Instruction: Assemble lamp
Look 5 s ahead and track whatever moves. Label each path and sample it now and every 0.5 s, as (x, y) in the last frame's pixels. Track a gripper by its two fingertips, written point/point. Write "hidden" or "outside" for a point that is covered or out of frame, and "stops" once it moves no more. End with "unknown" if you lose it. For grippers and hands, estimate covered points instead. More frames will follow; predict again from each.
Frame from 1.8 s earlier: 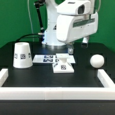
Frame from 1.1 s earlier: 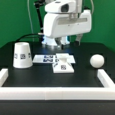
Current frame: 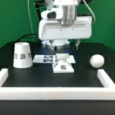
white lamp base: (63, 64) (63, 64) (63, 64) (63, 64) (63, 64) (65, 65) (71, 70) (78, 75) (84, 78) (90, 81) (93, 82)
gripper: (56, 51)/(73, 50) (55, 52)/(72, 51) (55, 55)/(71, 53) (55, 58)/(71, 57) (57, 59)/(69, 57) (57, 59)/(70, 58) (64, 63)/(77, 62) (71, 69)/(85, 67) (79, 73)/(94, 71) (84, 77)/(100, 75) (87, 76)/(103, 75)

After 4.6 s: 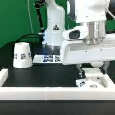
gripper: (85, 76)/(101, 75) (87, 76)/(103, 75) (84, 77)/(106, 75) (81, 64)/(101, 62) (83, 62)/(101, 61) (83, 60)/(101, 59) (85, 57)/(102, 57) (86, 57)/(103, 58) (86, 57)/(102, 58) (92, 57)/(108, 58) (89, 57)/(105, 58)

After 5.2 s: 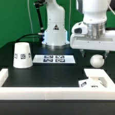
white lamp bulb: (97, 61) (97, 61) (97, 61) (97, 61) (97, 61) (97, 61) (96, 60) (94, 58) (91, 54) (88, 52) (85, 50)
gripper: (87, 57)/(103, 58) (88, 55)/(104, 56) (87, 56)/(104, 57) (88, 58)/(105, 58) (89, 60)/(105, 61) (90, 62)/(106, 63) (91, 62)/(104, 64) (91, 63)/(104, 63) (84, 55)/(98, 54) (83, 55)/(98, 54) (78, 54)/(93, 52)

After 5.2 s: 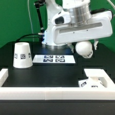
white lamp bulb: (84, 49) (82, 51) (78, 50) (75, 51) (75, 48) (80, 46) (84, 47) (93, 49) (94, 51) (94, 53) (95, 56)
gripper: (76, 52)/(92, 50) (73, 54)/(89, 52) (70, 53)/(86, 50) (63, 51)/(79, 50) (63, 49)/(80, 49) (72, 44)/(90, 43) (74, 45)/(92, 45) (83, 46)/(101, 45) (85, 48)/(103, 47) (85, 49)/(102, 49) (86, 52)/(104, 52)

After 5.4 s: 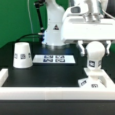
gripper: (87, 55)/(104, 55) (85, 56)/(105, 56) (84, 56)/(105, 55) (87, 48)/(107, 47) (87, 53)/(107, 50) (87, 54)/(106, 50) (87, 56)/(106, 52) (87, 56)/(106, 52) (86, 55)/(108, 53) (89, 54)/(107, 53) (89, 54)/(107, 53)

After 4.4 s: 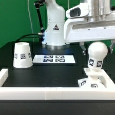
white lamp base: (93, 81) (93, 81) (93, 81) (93, 81) (93, 81) (93, 81) (93, 81) (93, 81) (93, 81) (93, 81) (90, 81)
white lamp bulb: (97, 59) (97, 59) (96, 59) (96, 59) (96, 59) (96, 59) (96, 59) (96, 59) (96, 59) (96, 59) (92, 59)
gripper: (89, 54)/(107, 53) (89, 54)/(107, 53) (89, 54)/(107, 54) (91, 54)/(106, 55) (87, 54)/(108, 54) (86, 54)/(108, 53) (86, 56)/(106, 53) (90, 57)/(102, 53) (96, 57)/(100, 52) (98, 58)/(97, 53) (94, 58)/(95, 53)

